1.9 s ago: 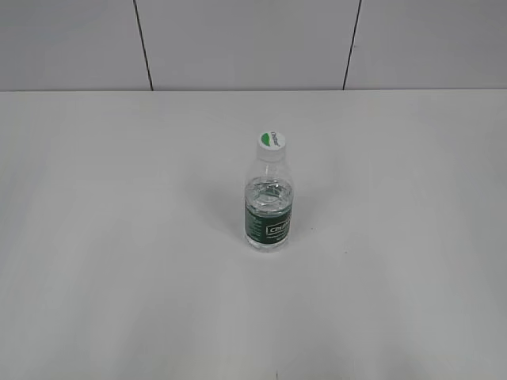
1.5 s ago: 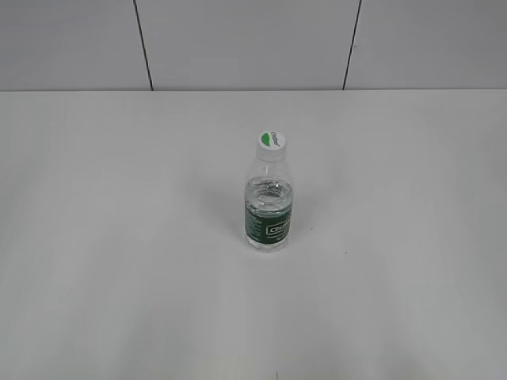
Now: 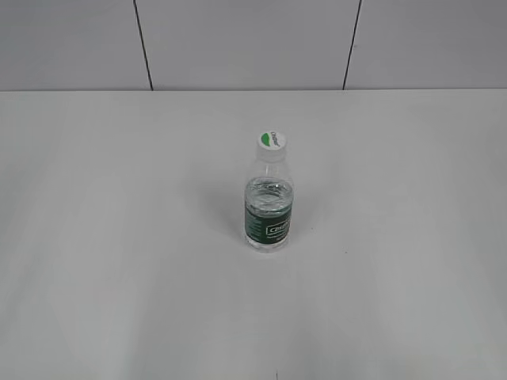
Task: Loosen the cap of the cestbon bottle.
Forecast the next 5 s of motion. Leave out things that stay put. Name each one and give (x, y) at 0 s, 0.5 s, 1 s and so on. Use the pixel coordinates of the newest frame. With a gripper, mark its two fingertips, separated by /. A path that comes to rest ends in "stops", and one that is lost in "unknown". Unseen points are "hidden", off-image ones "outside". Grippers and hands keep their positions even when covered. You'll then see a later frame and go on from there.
robot's left gripper: outside outside (45, 100)/(92, 117) (168, 171)/(199, 196) (207, 219)/(231, 246) (227, 222)/(249, 255) (234, 197)/(257, 232) (249, 189)/(269, 225) (261, 182)/(280, 215) (265, 184)/(283, 217) (275, 187)/(293, 220)

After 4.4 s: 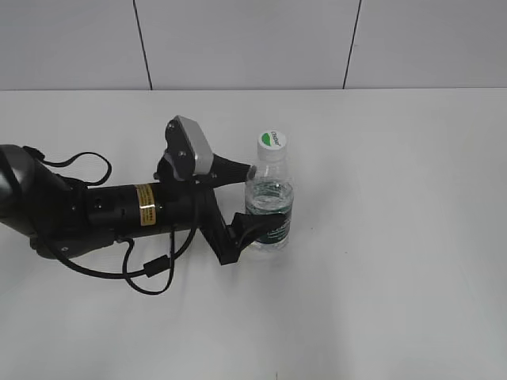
clear water bottle with green label: (269, 203) (269, 203) (269, 203) (274, 213) (274, 214) (274, 213) (275, 211) stops
white and green bottle cap: (272, 146) (272, 146) (272, 146) (278, 156) (278, 157) (278, 156) (279, 153) stops
robot's left gripper: (265, 179)/(284, 212) (271, 187)/(289, 219) (279, 192)/(296, 224) (287, 210)/(297, 236) (287, 211)/(297, 237) (286, 212)/(296, 237) (284, 208)/(295, 233) stops
robot's right gripper: outside outside outside outside outside outside outside (440, 99)/(469, 79) (346, 107)/(375, 87) (271, 105)/(306, 91) (253, 136)/(287, 120)

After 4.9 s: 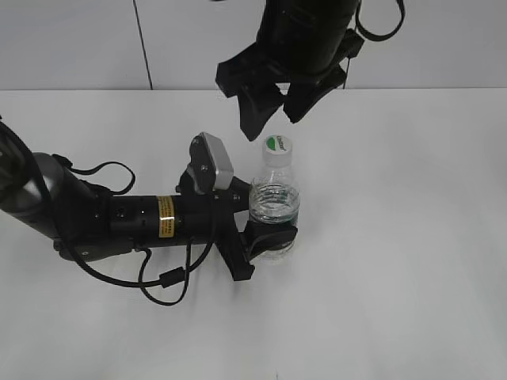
robot's right gripper: (248, 133)/(283, 118) (248, 150)/(280, 135) (254, 148)/(284, 134) (258, 155)/(285, 142) (262, 158)/(283, 148) (267, 161)/(279, 145) (279, 163)/(268, 142) (282, 162)/(267, 143) (282, 153)/(268, 113) (255, 141)/(294, 122) (253, 148)/(294, 135)

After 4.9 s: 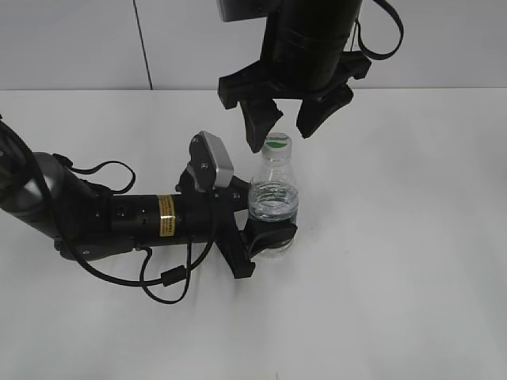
robot's right gripper: (253, 148)/(294, 135) (252, 156)/(290, 143) (261, 154)/(282, 145) (275, 158)/(268, 138) (278, 158)/(267, 138) (279, 163)/(261, 126) (255, 153)/(273, 119) (249, 138)/(295, 125) (250, 149)/(293, 137) (253, 154)/(287, 145) (266, 154)/(282, 140)

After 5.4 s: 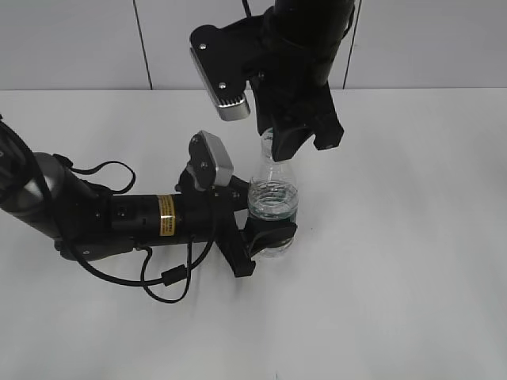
clear water bottle with green label: (273, 203) (273, 203) (273, 203) (273, 203) (273, 203) (273, 203) (273, 203) (273, 203) (273, 201) (267, 192) (262, 184)
white and green bottle cap: (276, 144) (277, 127) (271, 105) (274, 96) (303, 92) (412, 77) (428, 129) (407, 181) (396, 196) (393, 198) (389, 200)
robot's left gripper: (283, 204)/(295, 226) (283, 204)/(295, 226) (283, 204)/(295, 227) (283, 205)/(295, 227) (283, 205)/(295, 227) (283, 204)/(295, 227) (283, 203)/(295, 226) (283, 204)/(295, 226) (283, 202)/(295, 225) (281, 198)/(294, 219) (271, 184)/(286, 204)
robot's right gripper: (281, 155)/(268, 135) (283, 152)/(268, 134) (273, 113)/(261, 89) (257, 113)/(260, 92) (290, 95)/(302, 79) (407, 62)/(424, 54) (411, 142)/(428, 137) (391, 194)/(408, 191) (382, 203)/(399, 200) (379, 202)/(395, 199) (376, 201)/(393, 199)

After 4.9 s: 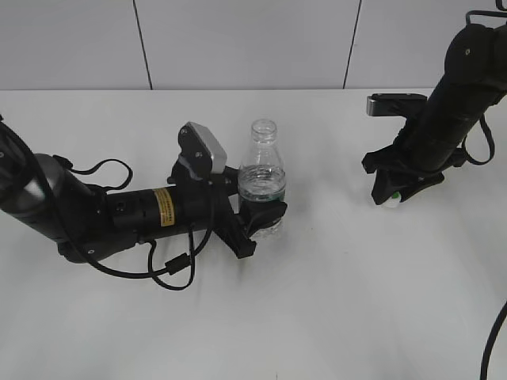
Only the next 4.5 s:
white and green bottle cap: (390, 199) (387, 206) stops
robot's left gripper: (271, 184)/(286, 204) (271, 184)/(286, 204) (271, 184)/(286, 204) (266, 191)/(287, 222) (234, 196)/(253, 225) (192, 172)/(213, 198) (94, 162)/(126, 184) (11, 147)/(55, 163) outside/(28, 174) outside
robot's right gripper: (376, 201)/(393, 199) (375, 210)/(392, 207) (368, 214)/(400, 209) (371, 196)/(404, 191) (378, 178)/(412, 173) (381, 171)/(415, 166) (412, 137)/(448, 125) (477, 135)/outside outside outside

